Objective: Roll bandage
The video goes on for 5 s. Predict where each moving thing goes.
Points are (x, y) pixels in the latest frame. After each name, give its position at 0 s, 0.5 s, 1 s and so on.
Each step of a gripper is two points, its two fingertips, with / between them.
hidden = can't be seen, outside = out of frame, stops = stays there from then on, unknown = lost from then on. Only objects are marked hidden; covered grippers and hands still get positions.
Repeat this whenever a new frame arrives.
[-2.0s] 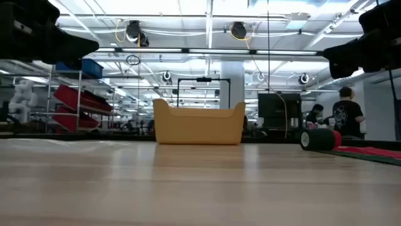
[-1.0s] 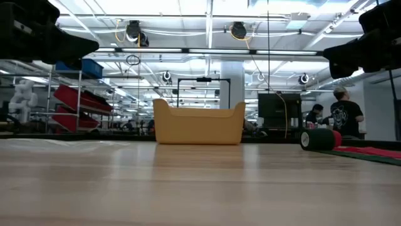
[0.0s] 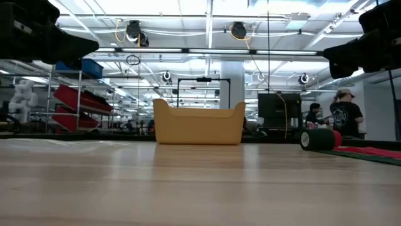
robot's right gripper: (324, 54)/(324, 54) (324, 54)/(324, 54) (324, 54)/(324, 54) (324, 54)/(324, 54) (324, 54)/(324, 54) (324, 54)/(324, 54) (324, 54)/(324, 54) (324, 54)/(324, 54) (324, 54)/(324, 54) (322, 26)/(322, 26) outside

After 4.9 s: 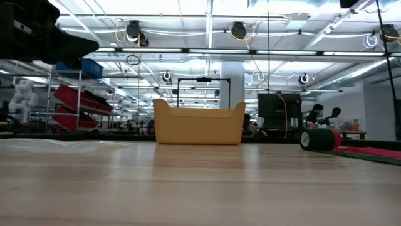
robot's left gripper: (98, 43)/(98, 43) (98, 43)/(98, 43) (98, 43)/(98, 43) (100, 44)/(100, 44) (101, 4)/(101, 4) outside (190, 13)/(190, 11) (198, 10)/(198, 9) stops
robot's right gripper: outside outside outside (303, 0)/(303, 0) (301, 25)/(301, 25) (302, 26)/(302, 26) (308, 51)/(308, 51) (305, 86)/(303, 86) (310, 102)/(308, 102) (311, 111)/(309, 109) (312, 110)/(310, 107)

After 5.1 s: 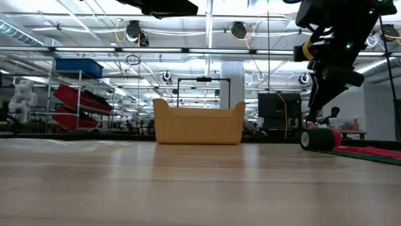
dark green bandage roll: (328, 144) (328, 144) (326, 144) (318, 145) (306, 145) (297, 145) (291, 144) (287, 144) (284, 144) (281, 144) (277, 144)
robot's left gripper: (198, 11)/(198, 10) (200, 6)/(200, 5) (201, 3)/(201, 2) stops
robot's right gripper: (312, 110)/(310, 107) (349, 118)/(352, 115) (346, 130)/(346, 127) (324, 143)/(323, 139) (303, 140)/(301, 137) (292, 134)/(288, 129) (293, 137)/(287, 130) (284, 138)/(277, 129) (275, 134)/(266, 122) (276, 135)/(266, 122) (265, 134)/(256, 119)

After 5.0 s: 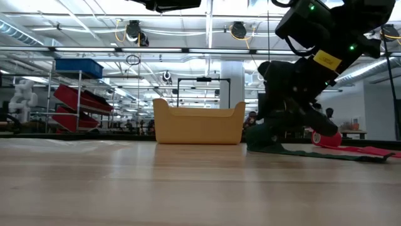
robot's right gripper: (265, 134)/(256, 119) (260, 130)/(256, 122) (257, 119)/(253, 110) (256, 122)/(253, 115) (250, 122)/(246, 114) (234, 96)/(229, 91) (241, 102)/(232, 99) (240, 123)/(231, 119) (241, 124)/(237, 122) (245, 126)/(243, 125) (246, 126)/(245, 126)

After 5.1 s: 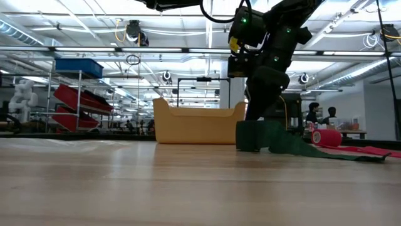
dark green bandage roll: (276, 139) (275, 138) (255, 73) (277, 24) (315, 6) (298, 7) (287, 9) (284, 9) stops
robot's left gripper: (201, 1)/outside (201, 1)/outside outside outside outside outside outside outside outside outside outside
robot's right gripper: (246, 126)/(245, 126) (245, 126)/(245, 126) (229, 54)/(228, 54) outside outside outside outside stops

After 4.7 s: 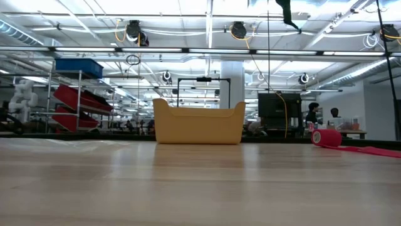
dark green bandage roll: (286, 11) (279, 11) (267, 12) (265, 11) (260, 15) (262, 18) (265, 22) (260, 29) (252, 36) (255, 35) (257, 36)

